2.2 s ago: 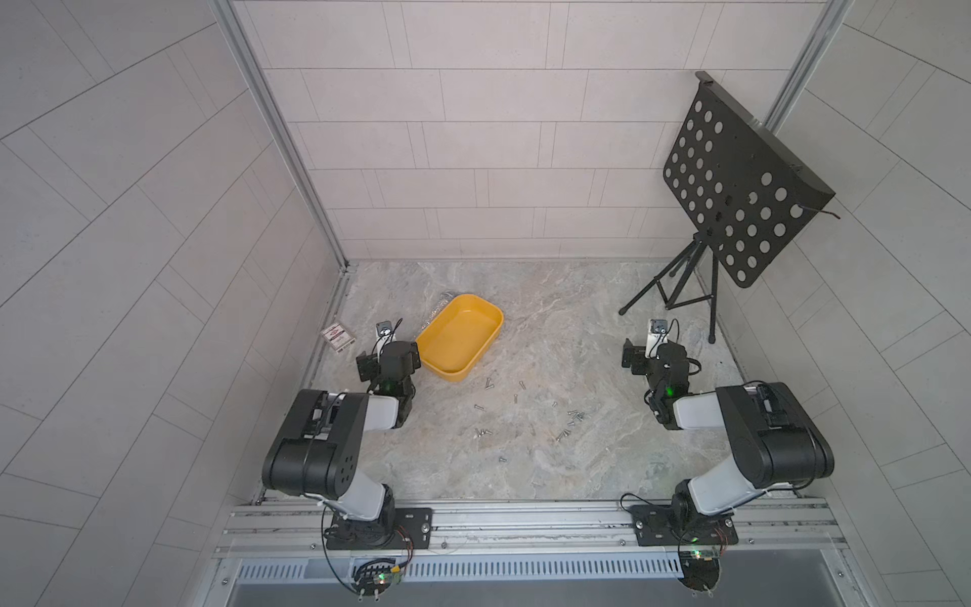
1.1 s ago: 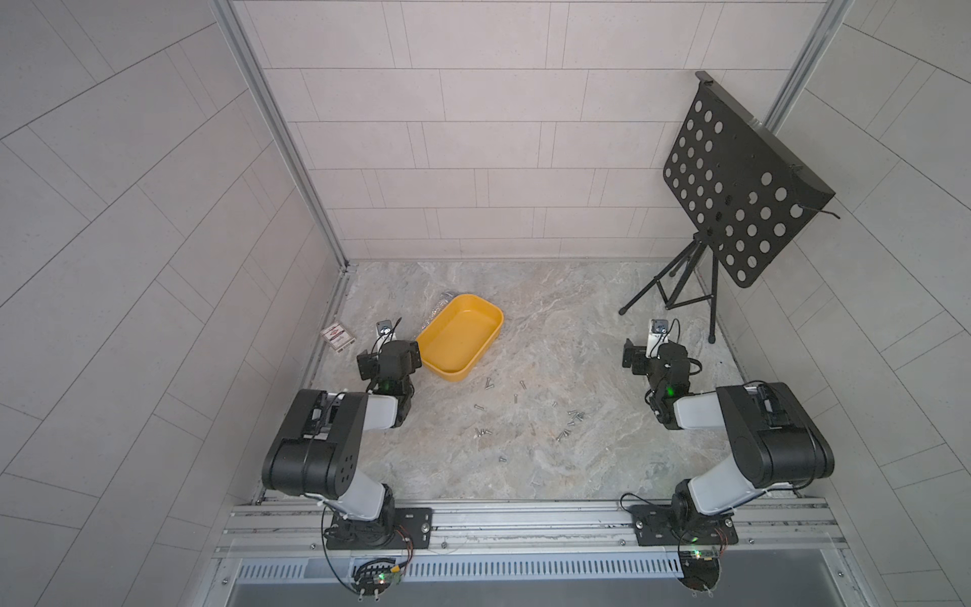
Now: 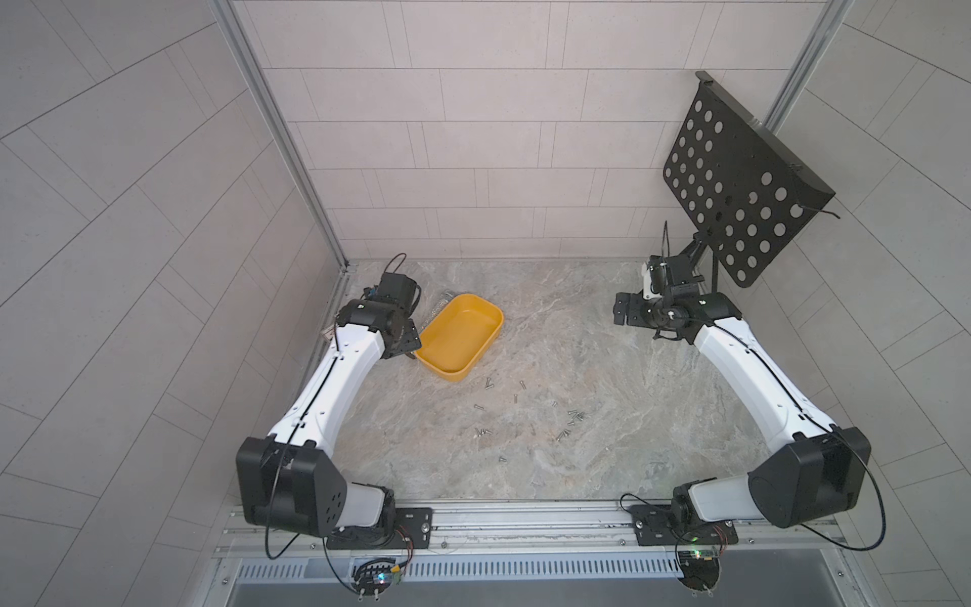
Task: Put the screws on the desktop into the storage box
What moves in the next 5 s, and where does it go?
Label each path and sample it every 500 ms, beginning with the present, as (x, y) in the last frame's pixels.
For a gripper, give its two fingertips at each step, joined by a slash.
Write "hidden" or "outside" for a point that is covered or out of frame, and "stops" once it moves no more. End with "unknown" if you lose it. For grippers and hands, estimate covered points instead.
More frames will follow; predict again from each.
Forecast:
yellow storage box: (458, 335) (458, 335) (458, 335) (459, 336) (469, 335) (492, 332) (501, 333) (506, 335) stops
left gripper: (382, 354)/(414, 351) (395, 383)/(441, 364) (406, 389)/(453, 366) (416, 385)/(454, 366) (429, 370)/(454, 359) (445, 344)/(459, 340) (441, 337)/(456, 336) (434, 336)/(452, 334) (426, 334)/(447, 333) (416, 348)/(439, 346) (416, 348)/(440, 346)
right gripper: (617, 299)/(616, 322) (614, 315)/(612, 338) (613, 317)/(612, 341) (613, 318)/(612, 342) (613, 319)/(612, 344) (613, 321)/(613, 346) (614, 325)/(613, 350) (616, 330)/(613, 354) (617, 334)/(613, 359) (594, 372)/(592, 396) (574, 390)/(575, 415)

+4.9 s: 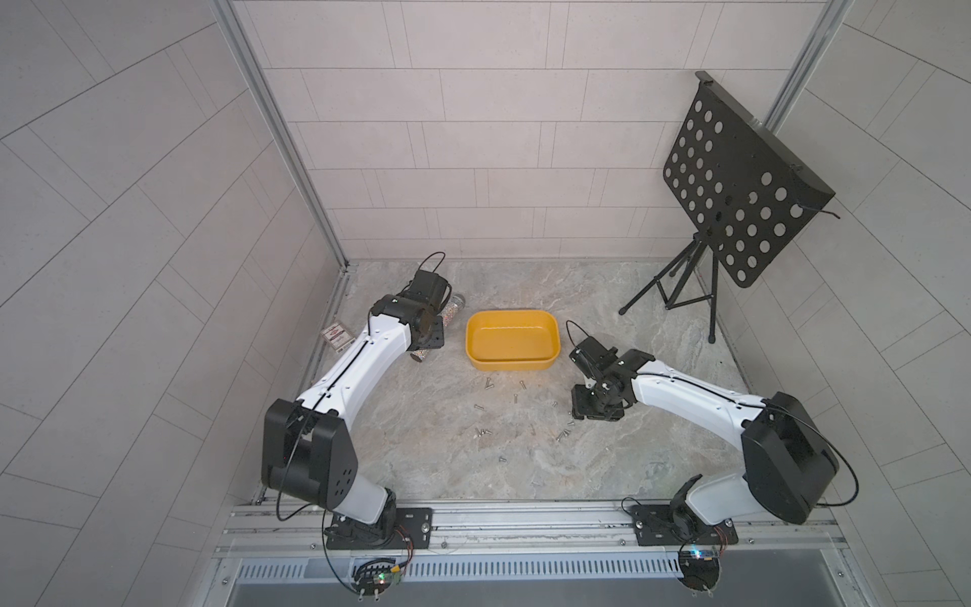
right gripper: (577, 390)/(577, 416) (563, 390)/(570, 413) (555, 395)/(567, 416) (554, 398)/(567, 417) (554, 398)/(568, 416) (556, 398)/(569, 416) (558, 398)/(572, 417) (565, 399)/(577, 420) (570, 408)/(581, 430) (571, 416)/(583, 438) (572, 423)/(582, 440)

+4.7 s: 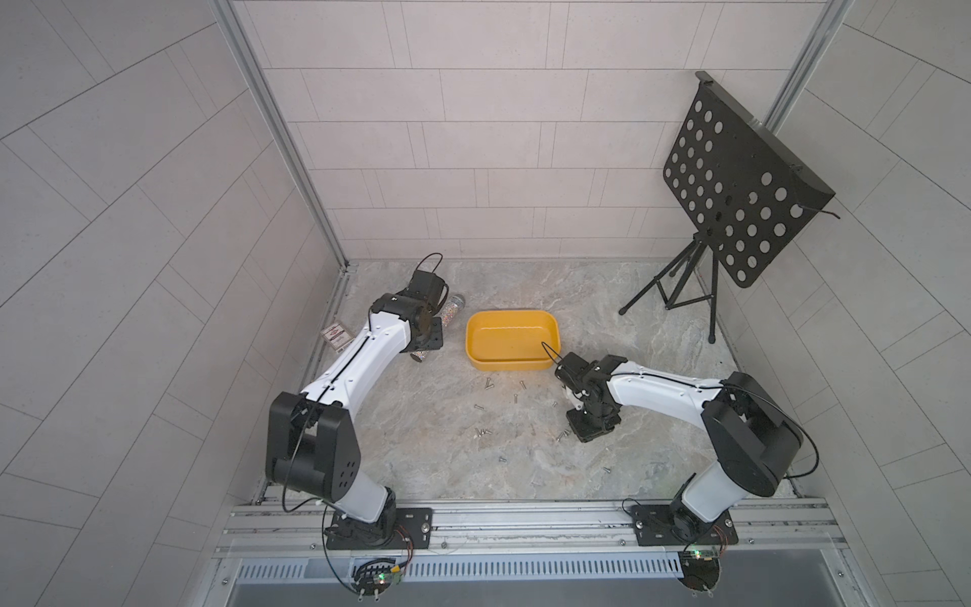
left gripper: (414, 349)/(439, 346) (414, 349)/(439, 346) (414, 349)/(439, 346) (414, 349)/(439, 346) (414, 349)/(438, 346) (413, 349)/(437, 346) (415, 355)/(440, 353) (420, 371)/(448, 370) (426, 387)/(455, 387) (443, 411)/(475, 414) (475, 445)/(505, 449)
right gripper: (570, 419)/(583, 440) (573, 426)/(582, 440) (576, 433)/(581, 440) (578, 416)/(583, 422) (555, 377)/(559, 383) (510, 341)/(515, 347) (511, 344)/(517, 353) (541, 342)/(546, 358) (571, 341)/(576, 363) (592, 343)/(596, 369) (599, 346)/(604, 370)

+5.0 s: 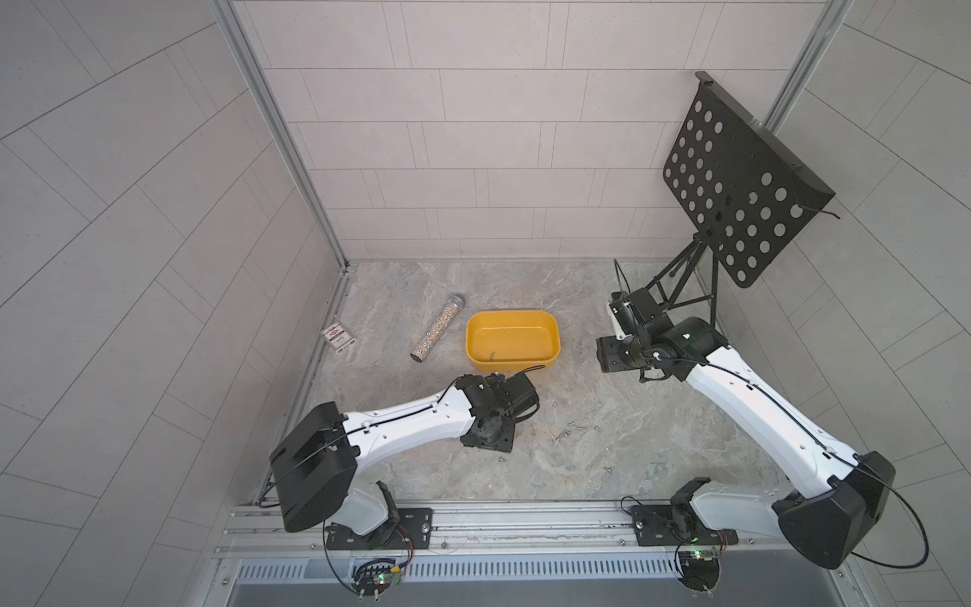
left gripper: (475, 445)/(505, 449) (484, 455)/(512, 459) (487, 462)/(513, 466) (488, 464)/(513, 469) (492, 464)/(513, 468) (495, 464)/(512, 467) (496, 464)/(506, 466) (495, 458)/(503, 460) (492, 420)/(499, 422) (498, 361)/(506, 363) (499, 341)/(507, 342)

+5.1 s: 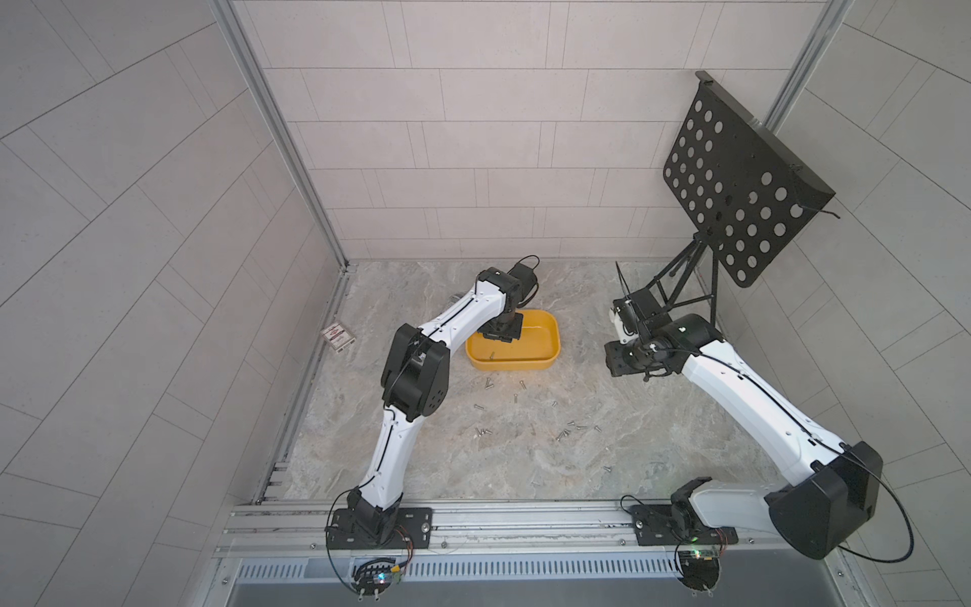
left gripper: (499, 338)/(507, 340) (493, 336)/(510, 340) (466, 329)/(491, 333) (419, 343)/(446, 343) (412, 351)/(441, 348) stops
right gripper: (607, 349)/(611, 375) (604, 354)/(608, 379) (603, 378)/(607, 403) (604, 416)/(609, 442) (600, 433)/(605, 459) (596, 441)/(602, 467) (595, 448)/(601, 472) (598, 455)/(603, 471) (600, 463)/(605, 471) (598, 458)/(603, 464) (591, 443)/(595, 449)

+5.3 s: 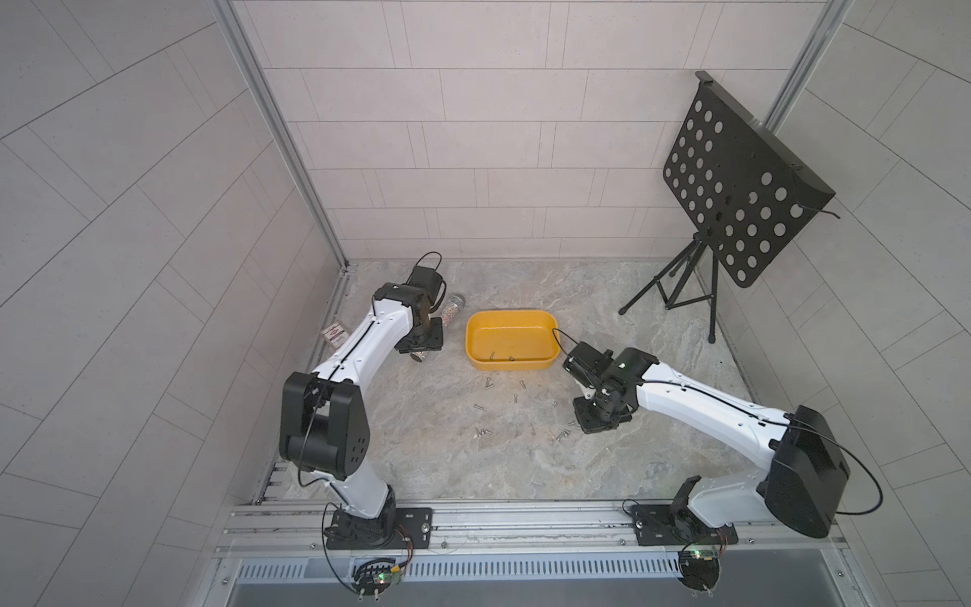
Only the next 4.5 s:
left gripper: (408, 351)/(439, 348) (405, 351)/(435, 348) (404, 352)/(434, 348) (404, 352)/(434, 348) (404, 352)/(434, 348) (405, 352)/(435, 348) (404, 351)/(435, 347) (406, 352)/(436, 348) (410, 369)/(441, 366) (422, 397)/(454, 396)
right gripper: (583, 426)/(587, 432) (546, 378)/(551, 384) (520, 355)/(524, 361) (510, 346)/(514, 352) (507, 344)/(514, 352) (504, 329)/(513, 348) (518, 330)/(527, 349) (546, 339)/(556, 360) (559, 348)/(568, 370) (565, 351)/(574, 374)

